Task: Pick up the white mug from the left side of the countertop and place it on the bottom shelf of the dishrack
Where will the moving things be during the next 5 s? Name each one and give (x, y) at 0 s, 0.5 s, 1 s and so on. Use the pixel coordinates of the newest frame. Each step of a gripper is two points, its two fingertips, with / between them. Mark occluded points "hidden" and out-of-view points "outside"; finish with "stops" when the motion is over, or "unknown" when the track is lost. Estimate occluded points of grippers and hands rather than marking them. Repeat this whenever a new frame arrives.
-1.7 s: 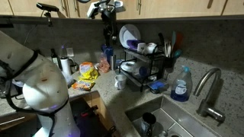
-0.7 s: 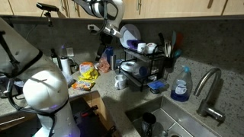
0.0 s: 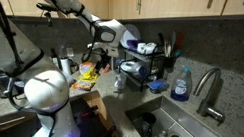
white mug: (120, 82) (120, 82) (120, 82) (120, 82) (120, 82) (120, 82) (120, 82) (121, 82) (123, 82) (126, 81) (129, 79)
gripper: (97, 73)/(104, 69) (96, 76)/(103, 71) (96, 76)/(103, 71) (104, 77)/(110, 72) (112, 79)/(115, 73) (116, 82)/(118, 75) (120, 84)/(121, 77) (122, 85)/(122, 82) (121, 83)/(121, 83) (126, 83)/(126, 82) (128, 79)/(128, 79)

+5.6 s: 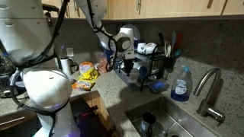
white mug: (133, 76) (135, 75) (137, 73) (139, 73) (141, 73) (141, 73) (142, 72) (142, 72) stops
gripper: (128, 76)/(129, 75) (130, 75)/(131, 75) (132, 74)/(133, 74) (134, 75)/(134, 74) (135, 74)/(136, 73) (136, 75)/(137, 74) (137, 75)/(138, 74) (137, 75)/(138, 74) stops

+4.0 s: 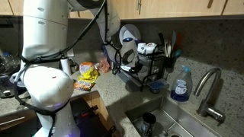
gripper: (138, 74)/(138, 74) (139, 75)/(139, 74) (139, 76)/(140, 75) (139, 76)/(140, 76) (141, 76)/(142, 75) (141, 76)/(142, 75) (140, 76)/(141, 75) (140, 76)/(141, 75) (140, 76)/(141, 75) (140, 76)/(141, 75) (138, 77)/(143, 74)

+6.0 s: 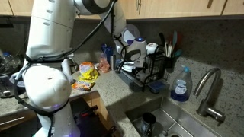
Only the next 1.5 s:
gripper: (136, 77)/(144, 73) (133, 74)/(141, 69) (129, 66)/(137, 60) (126, 71)/(134, 66)

